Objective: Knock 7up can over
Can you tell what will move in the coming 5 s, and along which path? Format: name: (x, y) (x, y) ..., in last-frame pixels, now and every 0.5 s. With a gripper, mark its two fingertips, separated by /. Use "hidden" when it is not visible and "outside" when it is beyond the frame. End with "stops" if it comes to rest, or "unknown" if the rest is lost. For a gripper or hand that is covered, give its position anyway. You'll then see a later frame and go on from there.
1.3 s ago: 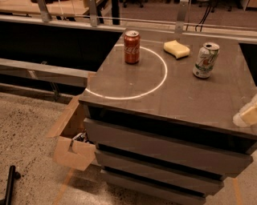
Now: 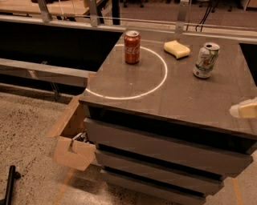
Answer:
silver and green 7up can: (206, 60) (206, 60) (206, 60) (206, 60) (206, 60) (206, 60) (206, 60) (206, 60) (206, 60) (203, 60) (208, 54)
robot gripper with yellow fingers: (232, 112)/(255, 73) (228, 99)/(255, 66) (223, 92)/(255, 63) (216, 89)/(253, 61) (210, 85)/(244, 59) (205, 79)/(237, 56) (200, 74)/(227, 55) (197, 70)/(217, 55) (194, 66)/(206, 55) (192, 64)/(200, 55) (198, 61)/(204, 47)

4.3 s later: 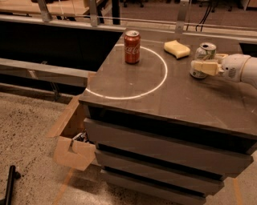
silver and green 7up can: (203, 60) (206, 57) (214, 50) (213, 51) (212, 53) (205, 58) (200, 62) (199, 67) (197, 71) (197, 74) (197, 74)
robot gripper with yellow fingers: (192, 64)/(200, 56) (195, 62)/(202, 51) (204, 58)/(209, 41) (207, 64)/(207, 41) (211, 70)/(206, 41) (206, 74)/(197, 47) (202, 76)/(190, 52) (201, 79)/(188, 58) (201, 83)/(187, 64) (201, 85)/(186, 67) (204, 84)/(186, 68)

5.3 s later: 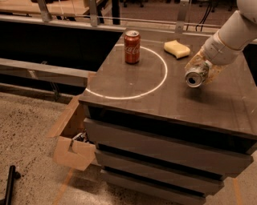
silver and green 7up can: (197, 74) (196, 76) (194, 78) (193, 79) (193, 80) (199, 83) (208, 87) stops
robot gripper with yellow fingers: (205, 83)/(186, 68) (205, 85)/(185, 71) (202, 88)/(182, 73) (202, 89)/(182, 74) (202, 90)/(182, 75) (216, 95)/(174, 67) (221, 96)/(172, 64) (220, 97)/(173, 62) (225, 98)/(179, 60) (235, 98)/(191, 57) (248, 94)/(211, 46)

